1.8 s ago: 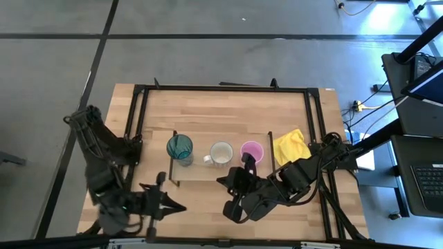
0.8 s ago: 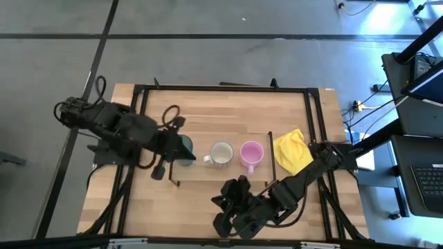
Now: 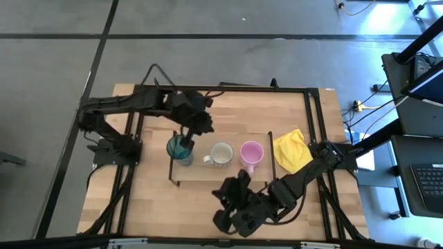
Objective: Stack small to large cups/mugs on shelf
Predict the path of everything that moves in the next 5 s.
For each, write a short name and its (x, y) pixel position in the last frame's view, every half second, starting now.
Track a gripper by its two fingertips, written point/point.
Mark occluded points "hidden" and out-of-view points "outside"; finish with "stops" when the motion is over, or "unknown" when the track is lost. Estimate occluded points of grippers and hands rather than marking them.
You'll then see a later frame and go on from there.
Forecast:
robot's left gripper: (213, 132)/(213, 132) (209, 130)/(209, 130) (204, 139)/(204, 139) (200, 141)/(200, 141) (198, 155)/(198, 155) (204, 153)/(204, 153) (194, 171)/(194, 171) (191, 178)/(191, 178) (195, 165)/(195, 165) (202, 162)/(202, 162) (205, 164)/(205, 164)
robot's right gripper: (213, 196)/(213, 195) (215, 181)/(215, 181) (217, 178)/(217, 177) (220, 167)/(220, 167) (231, 140)/(231, 140) (238, 115)/(238, 115) (241, 101)/(241, 101) (235, 116)/(235, 116) (234, 123)/(234, 123) (229, 133)/(229, 133) (225, 137)/(225, 136)

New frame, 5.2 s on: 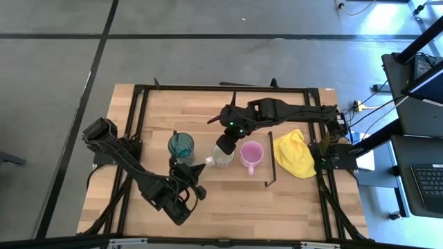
robot's right gripper: (225, 136)/(225, 136) (227, 138)/(227, 138) (228, 144)/(228, 144) (228, 144)/(228, 144) (221, 140)/(221, 140) (233, 135)/(233, 135) (232, 142)/(232, 142) (231, 145)/(231, 145) (231, 147)/(231, 147) (231, 147)/(231, 147) (225, 145)/(225, 145)

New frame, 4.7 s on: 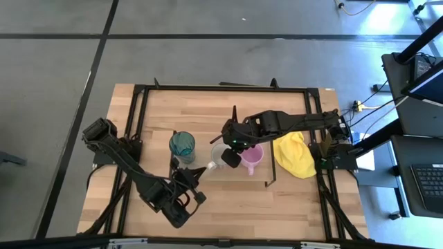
robot's left gripper: (206, 167)/(206, 167) (209, 171)/(209, 171) (210, 171)/(210, 171) (210, 171)/(210, 171) (210, 172)/(210, 172) (210, 172)/(210, 172) (211, 175)/(211, 175) stops

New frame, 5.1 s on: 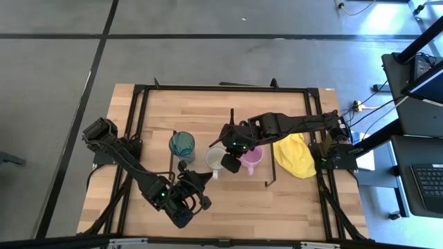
robot's left gripper: (214, 173)/(214, 173) (214, 172)/(214, 172) (215, 171)/(215, 171) (215, 171)/(215, 171) (212, 188)/(212, 188) (201, 210)/(201, 210) (146, 189)/(146, 189) (127, 157)/(125, 160) (145, 110)/(145, 112) (118, 101)/(118, 103) (133, 109)/(133, 111)
robot's right gripper: (227, 152)/(227, 152) (226, 147)/(226, 147) (226, 141)/(226, 140) (226, 141)/(226, 140) (224, 143)/(224, 142) (214, 144)/(214, 144) (245, 171)/(245, 170) (246, 186)/(246, 185) (241, 133)/(241, 132) (250, 108)/(250, 107) (245, 108)/(245, 107)

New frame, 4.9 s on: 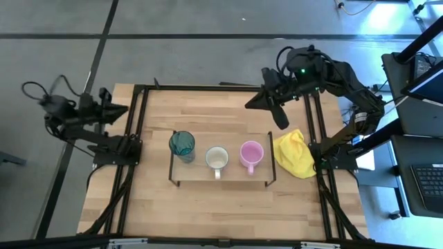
robot's left gripper: (130, 108)/(130, 109) (147, 121)/(147, 122) (141, 117)/(141, 119) (152, 146)/(151, 147) (149, 169)/(148, 170) (154, 173)/(152, 174) (155, 180)/(154, 181) (159, 181)/(158, 182) stops
robot's right gripper: (245, 108)/(245, 107) (245, 113)/(245, 113) (245, 116)/(245, 115) (245, 116)/(245, 115) (245, 116)/(245, 115) (245, 116)/(245, 115) (245, 116)/(245, 115) (245, 116)/(245, 115) (249, 126)/(249, 125) (232, 138)/(232, 137) (240, 143)/(240, 143)

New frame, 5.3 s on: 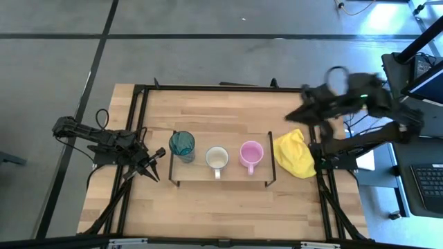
robot's right gripper: (279, 124)/(279, 123) (307, 124)/(307, 124) (308, 128)/(308, 128) (308, 130)/(307, 130) (303, 129)/(303, 128) (290, 124)/(290, 124) (280, 122)/(280, 121) stops

